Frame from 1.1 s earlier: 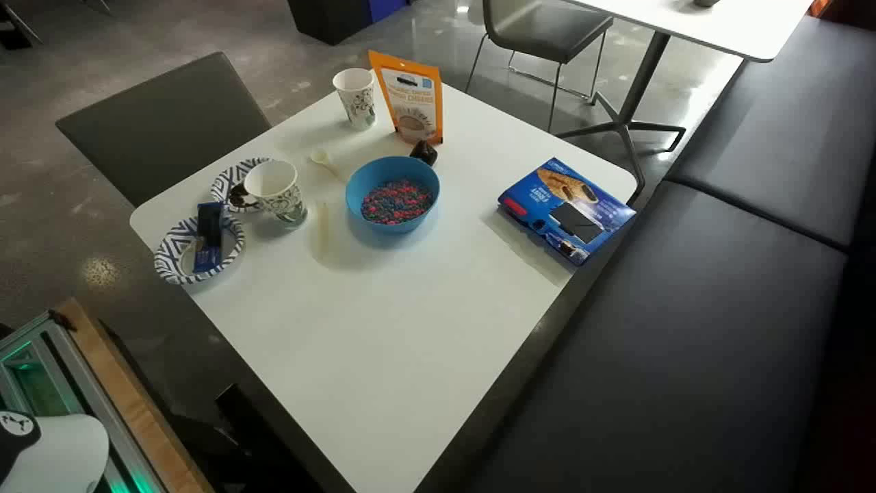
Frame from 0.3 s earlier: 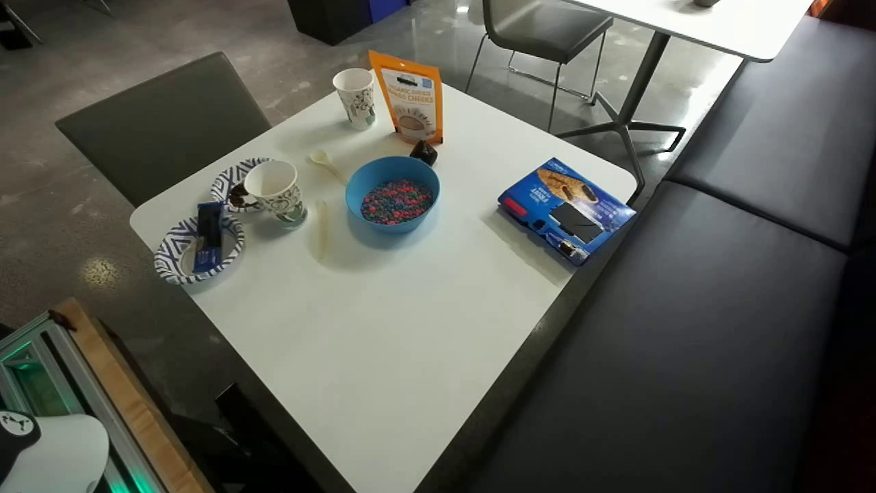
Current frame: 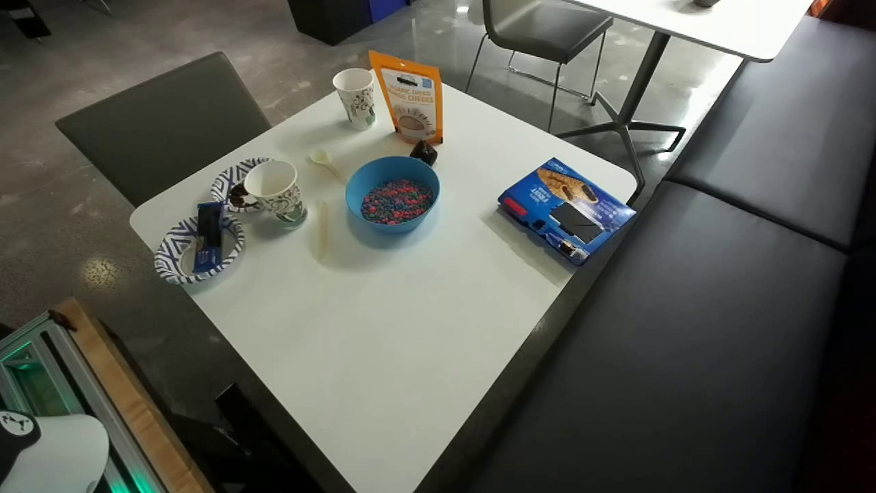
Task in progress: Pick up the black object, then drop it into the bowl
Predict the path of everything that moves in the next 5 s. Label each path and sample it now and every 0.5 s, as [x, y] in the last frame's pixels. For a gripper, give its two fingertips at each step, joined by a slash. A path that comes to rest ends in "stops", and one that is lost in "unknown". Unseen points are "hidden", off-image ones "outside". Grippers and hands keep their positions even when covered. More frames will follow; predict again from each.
small black object: [424, 153] [424, 153] [424, 153] [424, 153] [424, 153] [424, 153] [424, 153] [424, 153] [424, 153] [419, 150] [407, 142]
gripper: [42, 34]/outside [131, 11]/outside [271, 49]/[232, 13] [358, 94]/[315, 74] [405, 110]/[364, 97] [418, 111]/[378, 100] [417, 114]/[378, 102] [429, 142]/[391, 131] [439, 155]/[408, 147] [436, 154]/[422, 150] [427, 131]/[415, 126]

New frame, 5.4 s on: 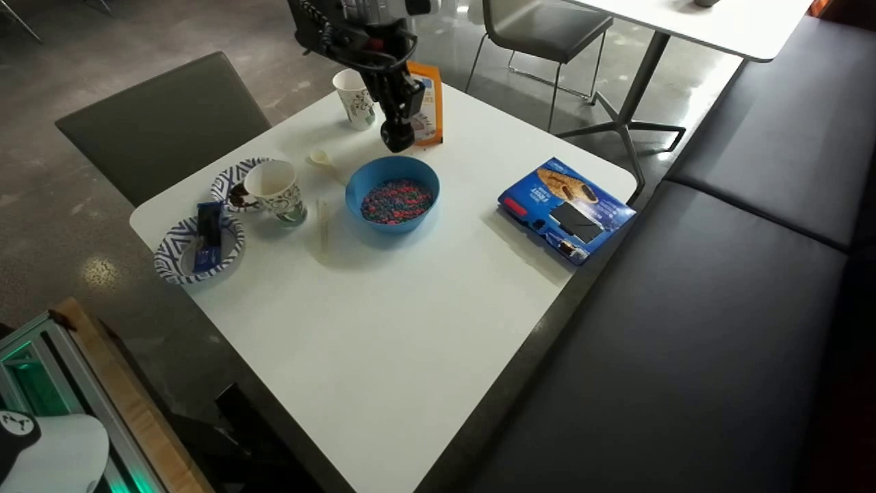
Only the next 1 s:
small black object: [397, 136] [377, 175] [387, 208]
gripper: [407, 134]/[397, 128] [390, 174]/[376, 164] [402, 152]/[373, 133]

